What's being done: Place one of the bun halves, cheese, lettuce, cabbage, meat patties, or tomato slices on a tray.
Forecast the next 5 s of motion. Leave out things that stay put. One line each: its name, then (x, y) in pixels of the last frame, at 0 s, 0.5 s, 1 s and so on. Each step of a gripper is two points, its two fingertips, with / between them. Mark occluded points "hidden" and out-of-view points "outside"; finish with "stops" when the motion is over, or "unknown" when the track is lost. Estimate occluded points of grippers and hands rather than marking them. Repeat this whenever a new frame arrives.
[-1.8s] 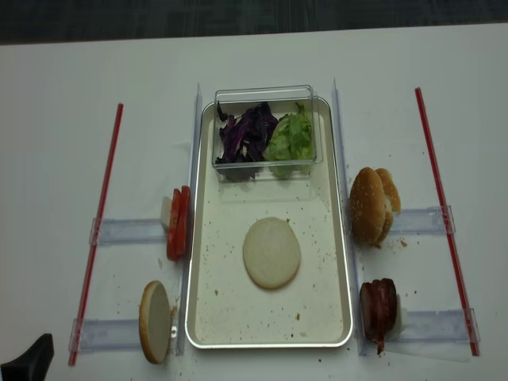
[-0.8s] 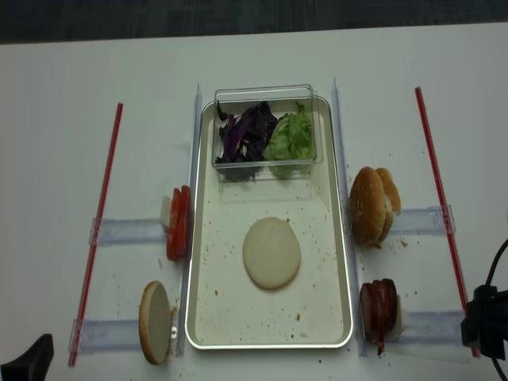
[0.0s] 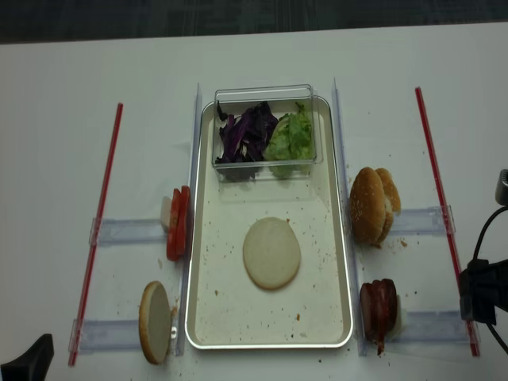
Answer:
green lettuce leaf: (291, 136) (291, 136) (291, 136) (291, 136) (291, 136) (291, 136) (290, 138) (290, 139) (287, 128) (284, 114) (281, 100)
right black gripper: (467, 319)/(506, 321) (434, 185)/(494, 188) (403, 124)/(456, 128) (390, 124)/(442, 124) (315, 135)/(363, 126) (269, 143)/(308, 129) (278, 144)/(301, 135) (286, 144)/(295, 141) (286, 131)/(291, 128) (283, 113)/(287, 111) (279, 96)/(283, 94)

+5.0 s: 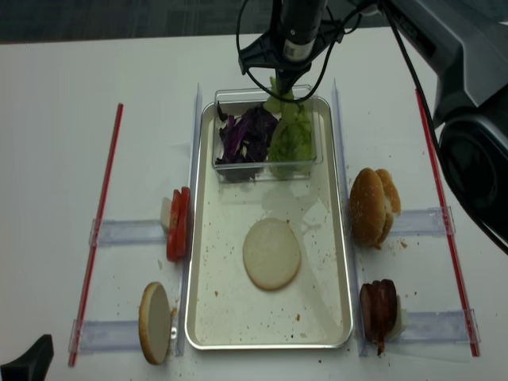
green lettuce leaf: (281, 100) (306, 144) (318, 194) (311, 222) (277, 250) (274, 248) (269, 247) (265, 245) stops
right black gripper: (279, 96)/(283, 94) (309, 143)/(314, 141) (320, 191)/(324, 190) (312, 218)/(317, 216) (279, 244)/(285, 243) (277, 242)/(282, 240) (268, 238)/(274, 236) (258, 238)/(276, 224) (250, 245)/(302, 200) (287, 203)/(340, 169) (358, 146)/(412, 133)

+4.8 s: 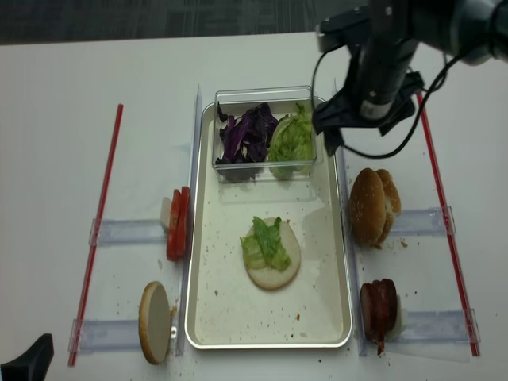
right black gripper: (330, 156)/(383, 136) (388, 134)/(443, 129) (425, 174)/(485, 176) (447, 263)/(506, 264) (479, 321)/(506, 322) (498, 313)/(506, 315) (492, 292)/(506, 294) outside outside outside outside

